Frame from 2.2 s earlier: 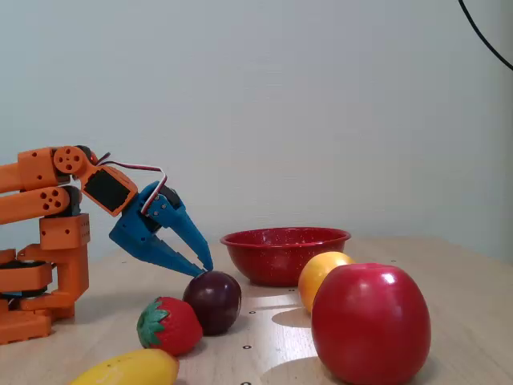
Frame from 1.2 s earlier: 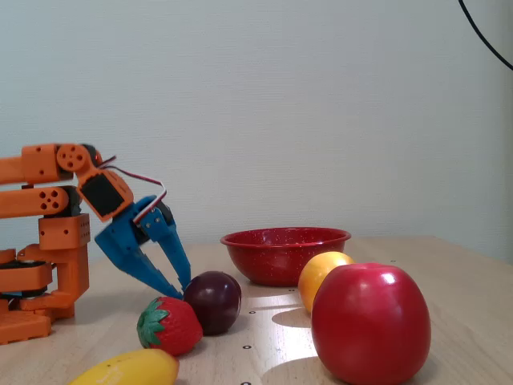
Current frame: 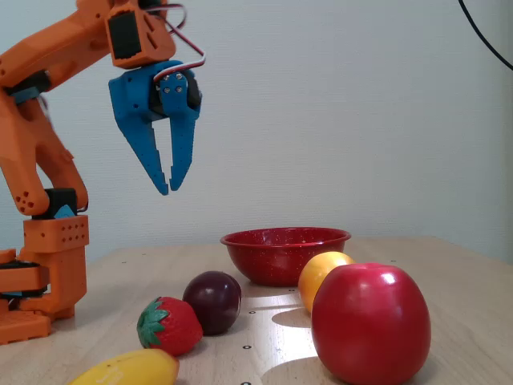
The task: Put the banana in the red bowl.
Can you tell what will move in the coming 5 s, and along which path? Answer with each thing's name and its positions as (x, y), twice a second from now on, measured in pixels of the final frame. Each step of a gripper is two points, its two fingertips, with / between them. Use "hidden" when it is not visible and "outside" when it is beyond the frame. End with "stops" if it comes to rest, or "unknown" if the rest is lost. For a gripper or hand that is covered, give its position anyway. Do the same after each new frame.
yellow banana: (125, 372) (125, 372) (125, 372) (125, 372) (125, 372) (125, 372) (125, 372) (125, 372) (109, 343) (88, 307) (84, 257)
blue gripper: (166, 194)/(174, 190) (111, 246)/(156, 242) (57, 298)/(138, 294) (9, 354)/(178, 310) (0, 381)/(206, 315) (0, 383)/(211, 358) (0, 383)/(208, 382) (0, 383)/(167, 383) (0, 368)/(147, 364) (0, 346)/(135, 337) (20, 309)/(135, 296)

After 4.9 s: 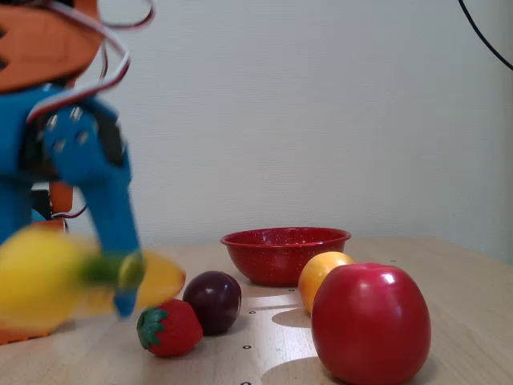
yellow banana: (72, 278) (134, 170) (230, 139) (256, 146) (271, 154) (282, 184) (274, 220) (250, 229) stops
blue gripper: (0, 329)/(125, 315) (99, 228)/(176, 217) (189, 185)/(243, 174) (218, 180)/(255, 167) (246, 186)/(272, 165) (263, 215)/(281, 197) (252, 244)/(274, 227) (262, 224)/(273, 213) (259, 200)/(266, 191) (255, 177)/(260, 168) (235, 206)/(240, 197)

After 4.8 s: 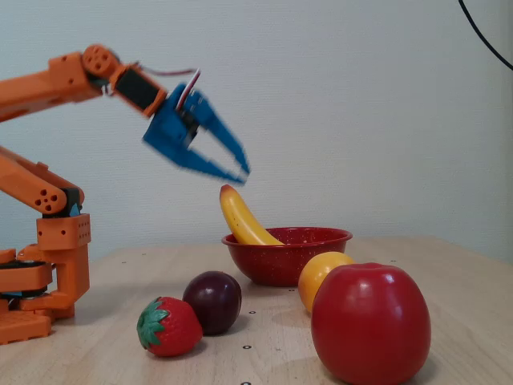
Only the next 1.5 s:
blue gripper: (244, 183)/(248, 174) (222, 240)/(226, 231) (231, 247)/(234, 239) (207, 269)/(216, 263)

